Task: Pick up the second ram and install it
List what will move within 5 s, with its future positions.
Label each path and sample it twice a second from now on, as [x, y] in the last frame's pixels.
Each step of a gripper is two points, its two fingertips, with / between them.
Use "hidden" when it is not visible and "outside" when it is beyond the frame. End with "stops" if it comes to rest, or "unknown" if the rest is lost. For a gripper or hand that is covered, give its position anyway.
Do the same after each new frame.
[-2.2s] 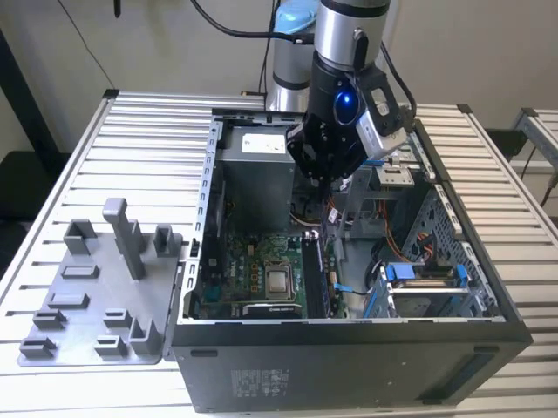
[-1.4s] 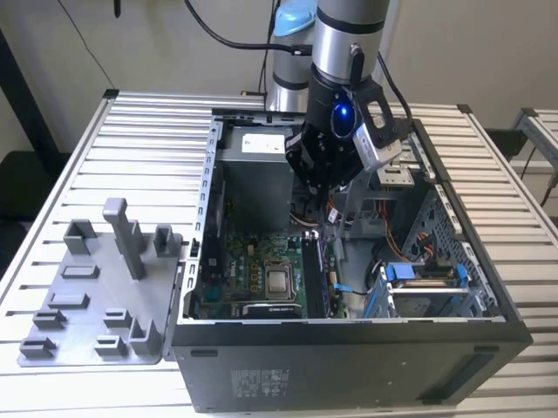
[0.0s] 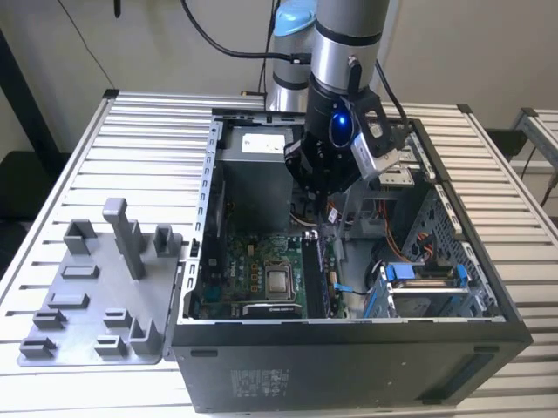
RAM stick: [321, 228] [320, 233] [320, 237] [319, 242] [319, 248] [319, 253] [318, 258] [317, 262] [317, 265] [317, 268] [316, 270]
black robot gripper: [317, 217]/[323, 217] [317, 221]/[323, 221] [316, 226]/[322, 226] [316, 231]/[322, 231] [316, 237]/[322, 237] [315, 243]/[321, 243] [315, 247]/[321, 247] [314, 252]/[320, 252] [314, 255]/[320, 255] [313, 259]/[319, 259] [313, 261]/[319, 261]

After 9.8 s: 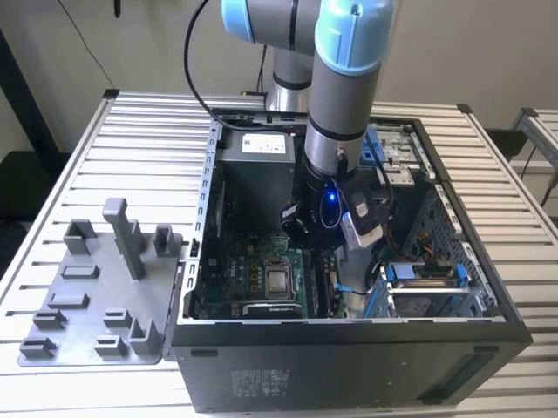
black robot gripper: [314, 266]/[320, 266] [314, 266]/[320, 266] [314, 266]/[320, 266] [314, 267]/[320, 267] [314, 269]/[320, 269] [314, 270]/[320, 270] [312, 270]/[322, 270] [311, 267]/[324, 267] [311, 259]/[324, 259] [312, 256]/[325, 256] [312, 254]/[325, 254]

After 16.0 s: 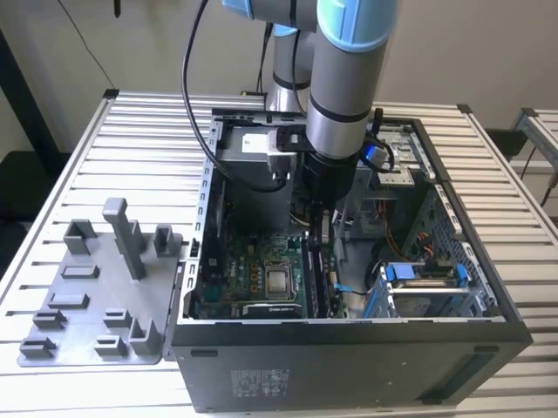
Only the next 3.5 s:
black robot gripper: [316, 257]/[316, 253] [316, 257]/[316, 253] [317, 264]/[317, 261] [319, 270]/[319, 266] [320, 272]/[320, 269] [320, 274]/[320, 271] [319, 278]/[319, 274] [318, 280]/[318, 276]

